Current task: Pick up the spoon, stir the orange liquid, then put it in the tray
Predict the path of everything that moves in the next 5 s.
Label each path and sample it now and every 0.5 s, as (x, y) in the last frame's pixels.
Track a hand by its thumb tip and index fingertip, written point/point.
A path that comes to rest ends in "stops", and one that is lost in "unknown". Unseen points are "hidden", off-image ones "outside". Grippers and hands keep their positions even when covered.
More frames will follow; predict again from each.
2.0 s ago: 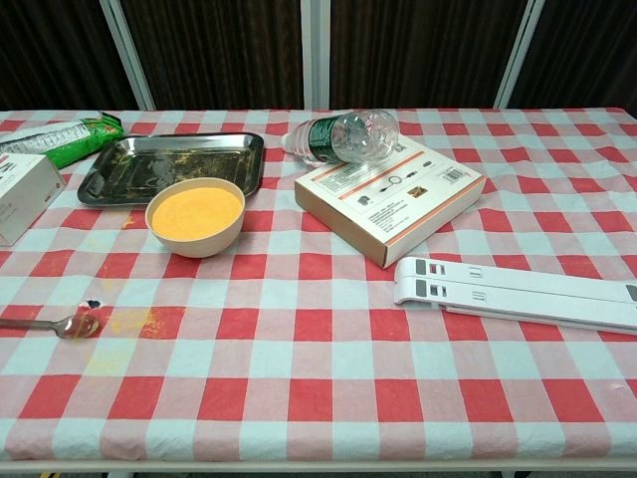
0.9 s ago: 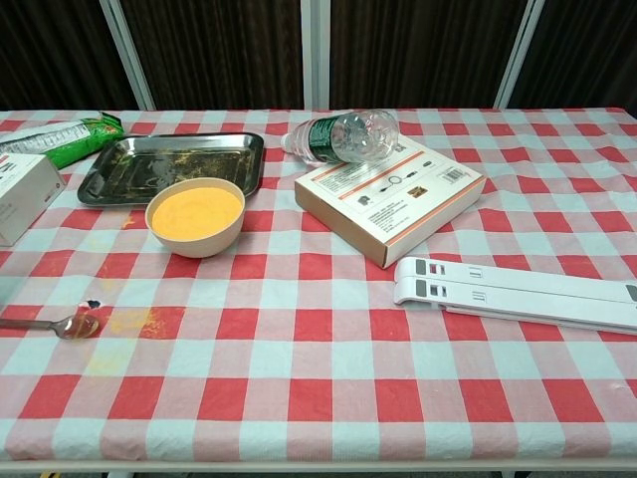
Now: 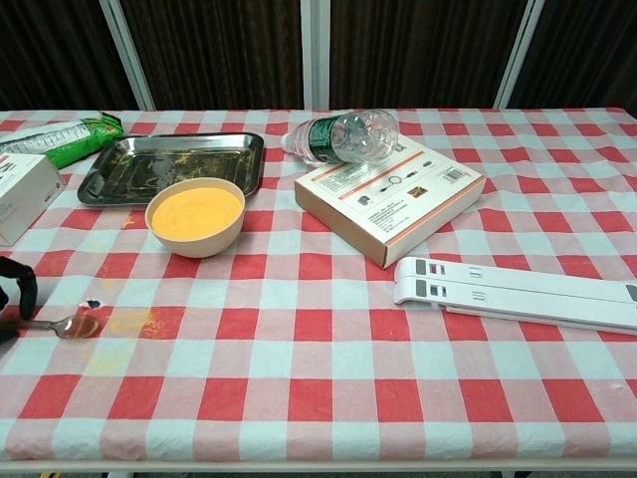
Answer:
metal spoon: (48, 326) (44, 328) (55, 229) (120, 188) (155, 202) (157, 203) (157, 204) (157, 204) (157, 203) (156, 203) (151, 189)
five-fingered robot hand: (13, 335)/(26, 316) (8, 334)/(16, 318) (25, 232)/(34, 217) (89, 187)/(98, 176) (123, 200)/(133, 189) (127, 200)/(146, 183) (129, 203)/(143, 188) (128, 203)/(139, 190) (127, 202)/(136, 190) (125, 200)/(133, 189) (121, 182)/(128, 172)

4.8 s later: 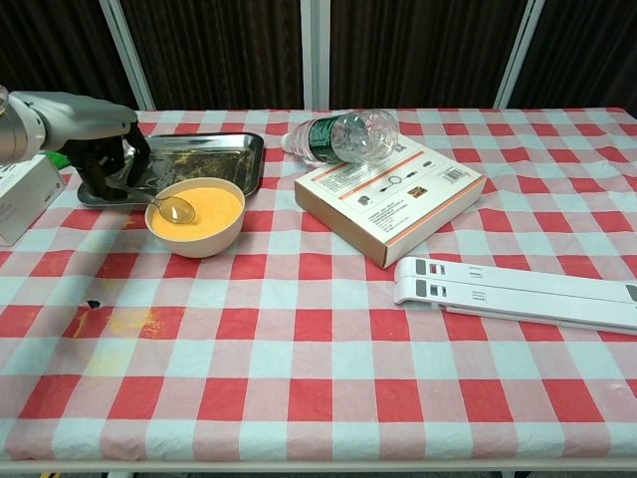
metal spoon: (152, 199) (149, 173) (159, 175) (172, 193) (173, 197) (167, 196) (150, 191) (163, 180) (172, 192) (170, 200) (170, 187)
five-fingered robot hand: (122, 195)/(129, 184) (118, 163)/(127, 153) (127, 159)/(141, 150) (140, 179)/(155, 171) (141, 184)/(154, 177) (136, 183)/(146, 176) (116, 177)/(126, 168) (129, 164)/(143, 154) (137, 181)/(151, 171) (136, 191)/(148, 183) (135, 176)/(147, 167)

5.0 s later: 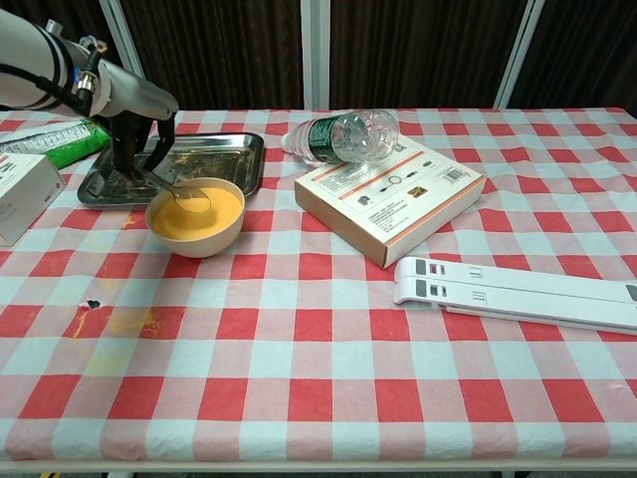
metal spoon: (170, 187) (168, 167) (170, 154) (173, 157) (180, 147) (166, 147) (176, 142) (186, 141) (185, 145) (176, 133) (177, 146)
five-fingered robot hand: (135, 176)/(147, 167) (133, 153)/(144, 144) (137, 138)/(154, 128) (141, 138)/(157, 128) (146, 128)/(162, 117) (133, 130)/(149, 119) (139, 128)/(154, 113) (147, 128)/(162, 112) (148, 132)/(163, 118) (138, 123)/(153, 110) (145, 140)/(153, 128)

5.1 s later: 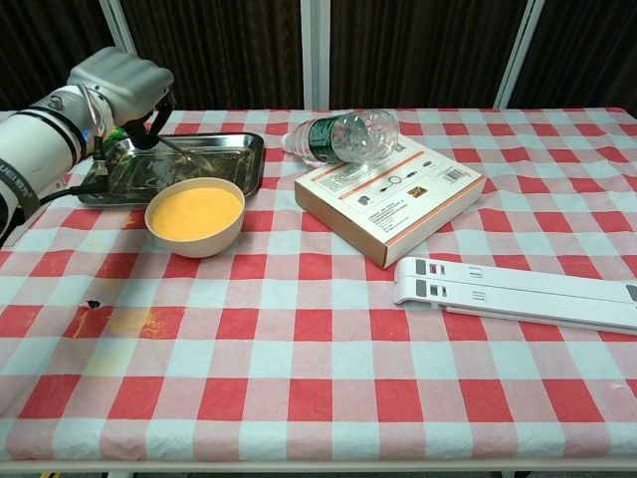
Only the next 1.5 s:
metal spoon: (177, 150) (164, 161) (192, 167) (192, 167)
five-fingered robot hand: (147, 144)/(153, 133) (135, 156)/(140, 144) (134, 168)/(163, 96) (98, 122)/(120, 43)

